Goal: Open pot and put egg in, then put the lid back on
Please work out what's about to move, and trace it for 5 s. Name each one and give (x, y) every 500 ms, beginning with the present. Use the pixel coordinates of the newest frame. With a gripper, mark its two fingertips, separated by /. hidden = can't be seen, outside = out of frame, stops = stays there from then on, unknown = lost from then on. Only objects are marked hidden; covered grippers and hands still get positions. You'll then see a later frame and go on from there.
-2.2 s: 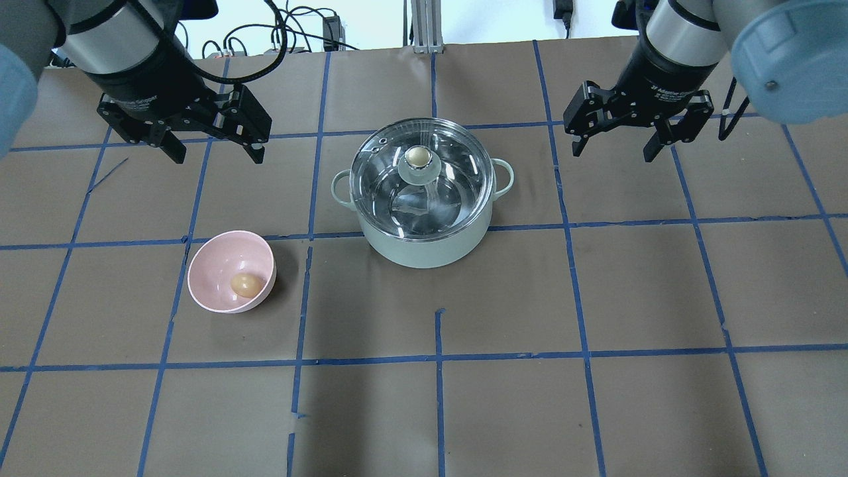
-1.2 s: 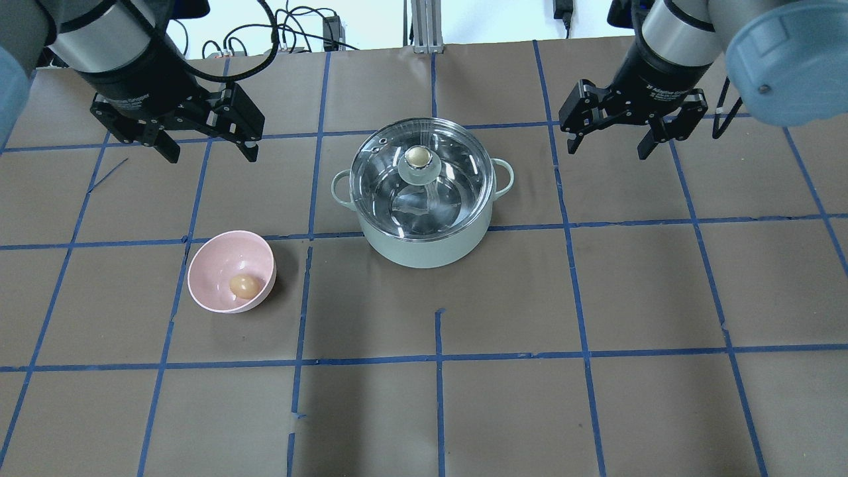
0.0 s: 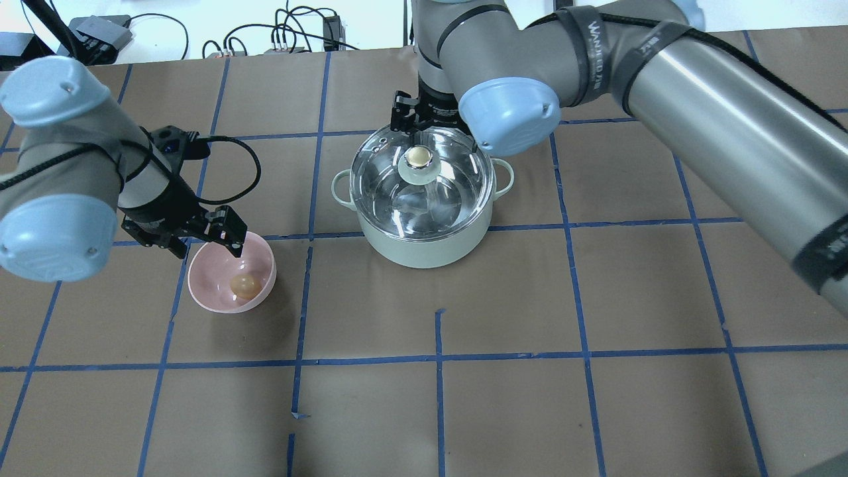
glass pot lid: (421, 179) (421, 179) (421, 178) (420, 178) (421, 176) (429, 162) (493, 132) (574, 116) (609, 116) (616, 118) (620, 120)
robot's left gripper: (188, 254)/(239, 252) (213, 277)/(259, 276) (217, 280)/(262, 279) (215, 283)/(259, 282) (212, 281)/(257, 279) (206, 282)/(251, 279) (209, 285)/(253, 281) (211, 286)/(254, 284) (213, 286)/(256, 284) (217, 282)/(260, 280) (220, 284)/(262, 282)
robot's right gripper: (417, 140)/(472, 147) (395, 146)/(449, 150) (391, 154)/(443, 159) (394, 159)/(438, 163) (402, 159)/(431, 162) (413, 142)/(442, 146) (476, 106)/(508, 110) (561, 94)/(596, 96) (599, 95)/(635, 96) (605, 98)/(641, 99) (607, 99)/(642, 99)

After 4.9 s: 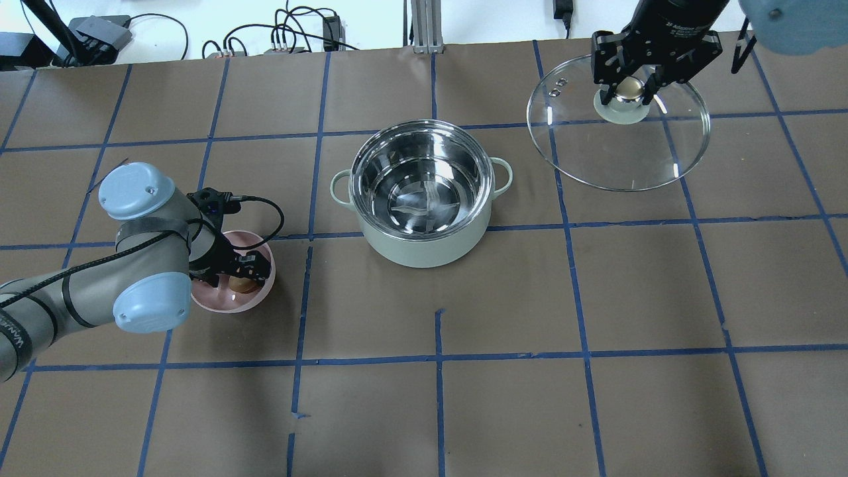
glass pot lid: (619, 121) (627, 120) (637, 122) (636, 124) (635, 126) (635, 127) stops
brown egg: (241, 281) (242, 286) (240, 287) (238, 282) (237, 277) (234, 272) (223, 249) (255, 211) (338, 173) (367, 181) (395, 190)
robot's left gripper: (220, 283)/(262, 281) (221, 285)/(263, 283) (230, 284)/(258, 283) (232, 284)/(256, 283) (232, 283)/(256, 282) (226, 268)/(250, 267) (205, 249)/(233, 248) (237, 208)/(266, 205) (349, 162)/(377, 159) (399, 177)/(424, 175) (403, 191)/(427, 190)
robot's right gripper: (606, 99)/(642, 100) (616, 97)/(652, 97) (626, 100)/(662, 100) (625, 105)/(661, 105) (625, 104)/(661, 104) (624, 105)/(660, 105) (624, 106)/(660, 106) (624, 106)/(660, 106) (624, 106)/(660, 106) (624, 106)/(660, 106) (623, 113)/(659, 113)

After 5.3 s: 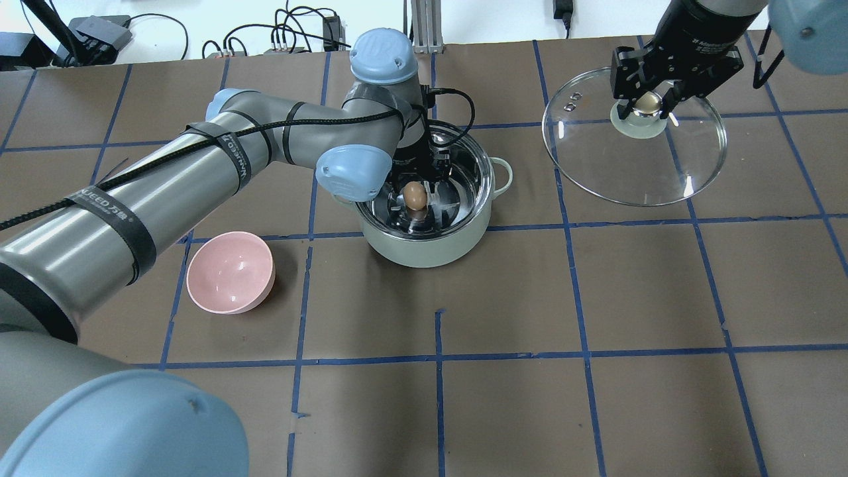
glass pot lid: (635, 135) (612, 134) (588, 133) (535, 139) (454, 150) (422, 161) (416, 167) (417, 169) stops
robot's left gripper: (398, 188)/(429, 187) (383, 167)/(429, 167) (341, 169)/(397, 169) (282, 205)/(349, 205) (229, 194)/(299, 195) (201, 172)/(272, 172) (182, 160)/(252, 161) stops
robot's right gripper: (623, 114)/(659, 114) (623, 114)/(658, 114) (604, 113)/(639, 114) (501, 111)/(534, 115) (438, 125)/(468, 131) (408, 137)/(437, 144) (402, 146)/(431, 152) stops

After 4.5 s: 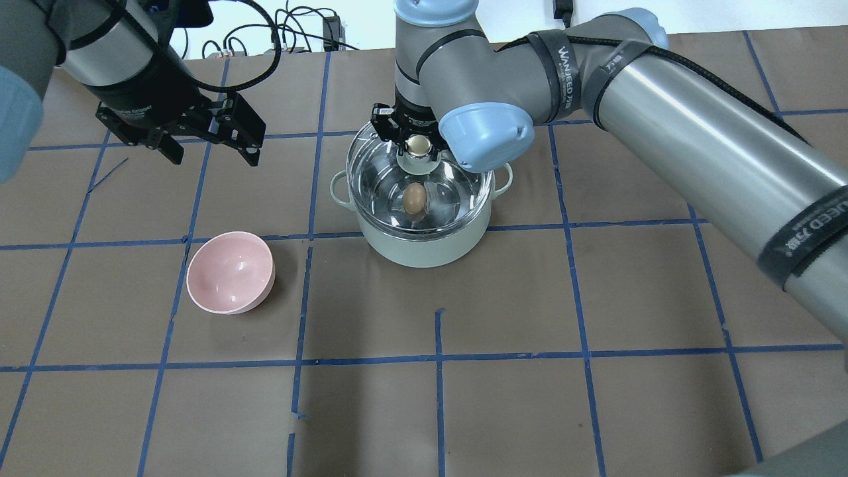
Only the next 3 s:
robot's right gripper: (405, 150)/(433, 155) (404, 150)/(433, 155) (402, 147)/(438, 153) (425, 125)/(467, 131) (505, 98)/(566, 104) (546, 99)/(609, 104) (541, 104)/(604, 109)

